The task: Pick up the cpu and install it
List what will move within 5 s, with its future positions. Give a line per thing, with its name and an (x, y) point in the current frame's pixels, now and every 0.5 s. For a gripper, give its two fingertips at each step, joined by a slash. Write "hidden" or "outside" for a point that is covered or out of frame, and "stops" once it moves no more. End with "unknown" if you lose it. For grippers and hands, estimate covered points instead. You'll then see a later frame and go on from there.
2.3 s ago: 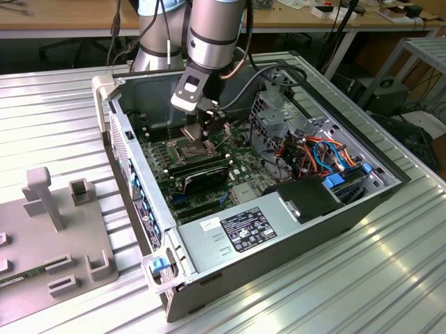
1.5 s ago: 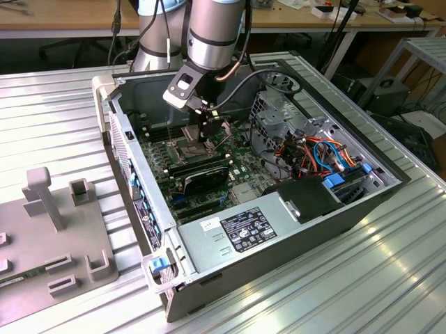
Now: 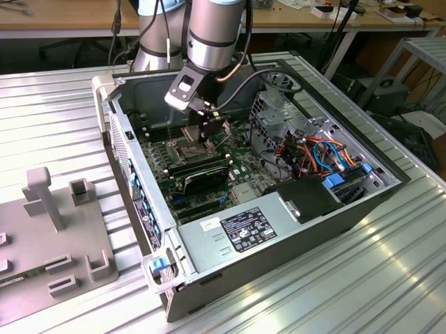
square silver CPU: (194, 133) (193, 136) (193, 138) (193, 139) (193, 140) (192, 141) (192, 144) stops
gripper: (202, 140)/(193, 126) (201, 141)/(192, 128) (200, 145)/(191, 131) (200, 147)/(191, 134) (200, 148)/(191, 134) (199, 148)/(191, 135) (199, 150)/(191, 136) (198, 153)/(190, 140) stops

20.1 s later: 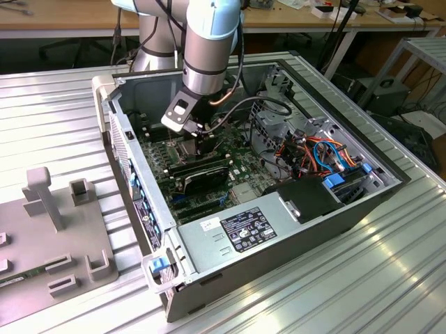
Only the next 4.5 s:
gripper: (199, 156)/(188, 139) (199, 155)/(188, 138) (199, 152)/(189, 135) (200, 148)/(190, 130) (201, 144)/(190, 127) (201, 144)/(190, 126) stops

